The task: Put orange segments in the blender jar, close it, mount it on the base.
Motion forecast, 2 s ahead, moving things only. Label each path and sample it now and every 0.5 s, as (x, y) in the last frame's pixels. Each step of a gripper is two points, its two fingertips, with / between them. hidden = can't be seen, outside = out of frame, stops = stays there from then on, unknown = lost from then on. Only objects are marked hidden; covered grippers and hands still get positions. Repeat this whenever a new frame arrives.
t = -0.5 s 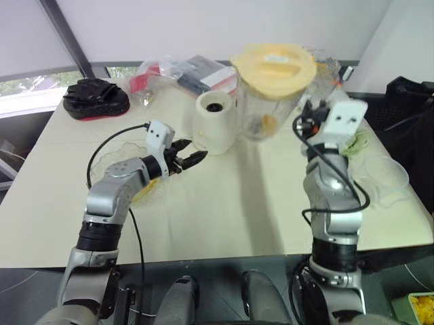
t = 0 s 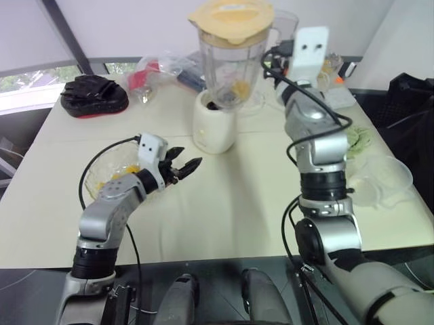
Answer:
clear blender jar with yellow lid: (235, 51) (227, 50) (219, 50) (223, 58) (222, 59)
left gripper: (184, 148)/(202, 158) (176, 151)/(195, 160) (167, 155)/(187, 162) (169, 152)/(188, 160) (169, 152)/(190, 159)
right gripper: (273, 58)/(284, 57) (264, 57)/(275, 57) (255, 57)/(265, 57) (257, 66)/(271, 66) (254, 90)/(280, 88)

